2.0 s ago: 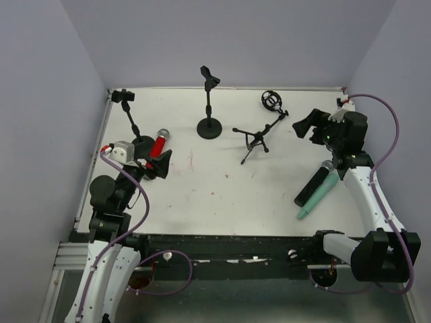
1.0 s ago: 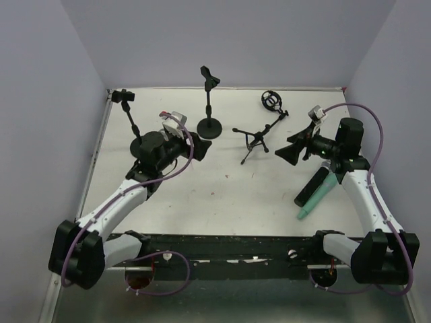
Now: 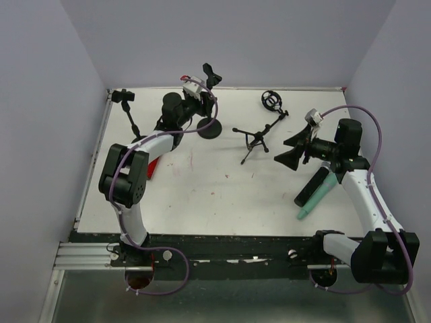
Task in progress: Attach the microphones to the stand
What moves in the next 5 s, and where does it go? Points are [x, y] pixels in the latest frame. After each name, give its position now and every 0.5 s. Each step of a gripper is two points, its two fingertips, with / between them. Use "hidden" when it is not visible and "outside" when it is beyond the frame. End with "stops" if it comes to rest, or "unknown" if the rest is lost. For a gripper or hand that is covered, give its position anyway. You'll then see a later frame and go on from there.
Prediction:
black round-base microphone stand with clip: [210, 109] [209, 110] [209, 113] [206, 133] [223, 168] [226, 169] [229, 170] stops
robot's left gripper: [208, 93]/[216, 97] [209, 93]/[215, 97] [212, 92]/[212, 92] [204, 113]/[204, 113] [222, 148]/[223, 148] [229, 147]/[232, 148] [218, 150]/[237, 157] [190, 151]/[210, 164] [177, 171]/[196, 186] [172, 170]/[192, 186] [172, 170]/[191, 185]
robot's right gripper: [275, 157]/[284, 142] [275, 158]/[283, 143] [275, 158]/[283, 143] [275, 158]/[283, 142] [276, 158]/[283, 142] [276, 158]/[284, 142] [276, 158]/[284, 141] [284, 147]/[297, 138] [305, 150]/[326, 155] [314, 159]/[336, 166] [315, 160]/[337, 168]

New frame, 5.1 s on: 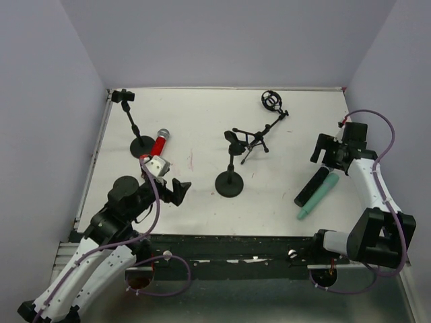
robot's left gripper: [171, 169]/[191, 182] [164, 156]/[186, 159] [160, 156]/[180, 159] [163, 153]/[183, 157] [190, 139]/[203, 146] [216, 142]/[228, 138] [224, 138]/[235, 133] [227, 137]/[237, 132] [230, 134]/[236, 130] stops
robot's right gripper: [312, 159]/[334, 165] [292, 150]/[307, 145] [288, 152]/[300, 145] [287, 154]/[298, 146] stops

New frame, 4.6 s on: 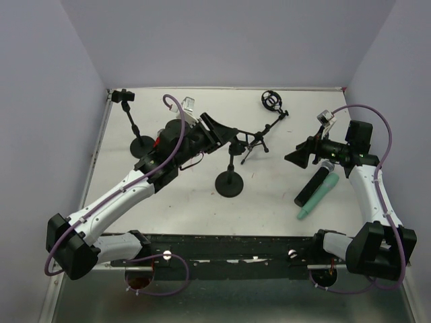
red microphone with silver head: [155, 154] [155, 154] [155, 154] [155, 154] [155, 154] [155, 154] [155, 154] [156, 155] [159, 156] [164, 151] [172, 132]
robot's left gripper: [230, 135]/[237, 130] [231, 134]/[236, 130] [225, 134]/[227, 128] [226, 134]/[225, 128] [228, 141]/[227, 125] [182, 146]/[194, 138] [158, 138]/[179, 141] [151, 141]/[168, 144] [155, 152]/[167, 154] [162, 148]/[169, 149] [172, 125]/[179, 126]

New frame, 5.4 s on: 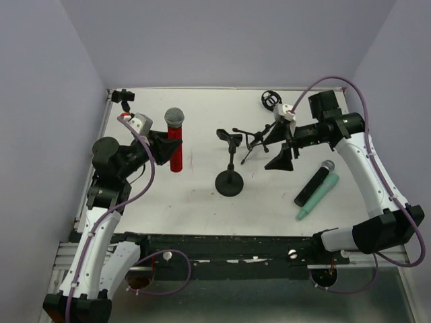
red microphone with silver head: [175, 137] [177, 145] [177, 145] [177, 145] [178, 144] [183, 140] [189, 127] [189, 127] [191, 126] [192, 129] [189, 136]
robot's left gripper: [175, 134]/[182, 139] [177, 142]/[183, 147] [177, 141]/[183, 147] [177, 141]/[183, 147] [177, 141]/[183, 147] [184, 134]/[190, 140] [189, 124]/[194, 130] [190, 125]/[195, 131] [191, 125]/[196, 132] [193, 124]/[198, 130] [188, 133]/[193, 141]
robot's right gripper: [265, 167]/[263, 144] [240, 156]/[244, 135] [230, 157]/[239, 137] [226, 154]/[236, 134] [227, 149]/[233, 137] [228, 151]/[232, 139] [228, 157]/[233, 138] [227, 159]/[233, 139] [228, 150]/[230, 144] [230, 156]/[235, 139] [234, 142]/[241, 128]

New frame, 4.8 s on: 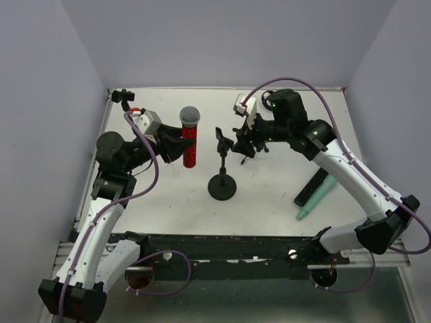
black round-base microphone stand with clip: [222, 172] [227, 166] stops
red microphone with silver head: [190, 134] [187, 139] [185, 143] [183, 146] [182, 149] [183, 149] [184, 146] [191, 122] [206, 114] [211, 118] [214, 120]
robot's left gripper: [190, 131]/[195, 138] [188, 137]/[193, 144] [185, 141]/[190, 148] [183, 145]/[189, 153] [183, 146]/[188, 154] [183, 146]/[189, 154] [183, 145]/[189, 152] [191, 119]/[196, 125] [206, 109]/[211, 115] [212, 118]/[216, 124] [215, 117]/[219, 123]
robot's right gripper: [231, 149]/[237, 134] [239, 137]/[247, 123] [244, 143]/[254, 119] [238, 155]/[239, 130] [232, 151]/[236, 128] [228, 149]/[233, 128] [229, 142]/[231, 133] stops

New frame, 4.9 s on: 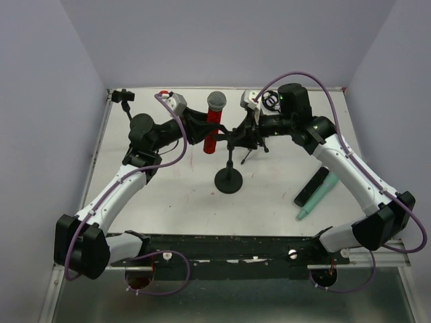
red microphone with silver head: [213, 120] [214, 121] [215, 123] [216, 124] [217, 126] [218, 126] [219, 126] [221, 126] stops
robot's left gripper: [215, 117]/[219, 123] [215, 118]/[219, 124] [217, 121]/[221, 127] [218, 121]/[222, 127] [218, 121]/[222, 127] [219, 123]/[223, 129] [221, 123]/[224, 129] [222, 124]/[226, 130] stops
robot's right gripper: [231, 143]/[232, 134] [230, 146]/[233, 134] [230, 147]/[231, 139] [230, 148]/[231, 139] [230, 149]/[232, 138] [231, 149]/[233, 141] [231, 149]/[232, 141] [231, 150]/[232, 142] [231, 149]/[233, 141] [231, 155]/[234, 137] [235, 147]/[235, 142]

